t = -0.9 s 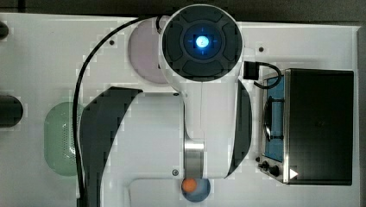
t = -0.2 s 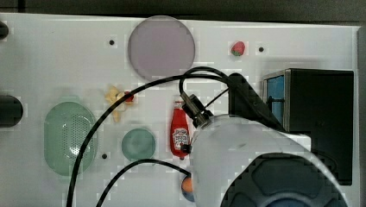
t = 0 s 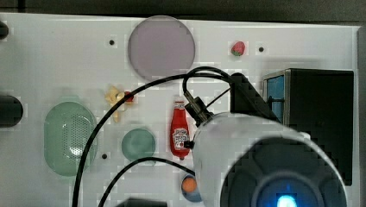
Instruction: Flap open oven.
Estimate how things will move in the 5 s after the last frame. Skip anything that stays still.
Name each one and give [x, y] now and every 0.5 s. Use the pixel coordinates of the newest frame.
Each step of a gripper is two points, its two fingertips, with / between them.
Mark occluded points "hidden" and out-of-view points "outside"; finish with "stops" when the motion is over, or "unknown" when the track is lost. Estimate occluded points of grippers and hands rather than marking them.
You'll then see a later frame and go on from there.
blue oven door with black handle: [274, 118] [274, 118] [274, 118] [274, 118] [274, 118] [274, 118] [274, 118] [271, 118] [263, 118] [254, 117] [248, 117]
gripper: [224, 146]/[201, 115] [210, 138]/[202, 127] [228, 137]/[219, 128] [259, 132]/[250, 127] [290, 129]/[278, 127] [287, 131]/[276, 129] [283, 126]/[274, 125] [284, 125]/[275, 124] [271, 121]/[262, 121] [245, 117]/[237, 118] [229, 117]/[223, 118]

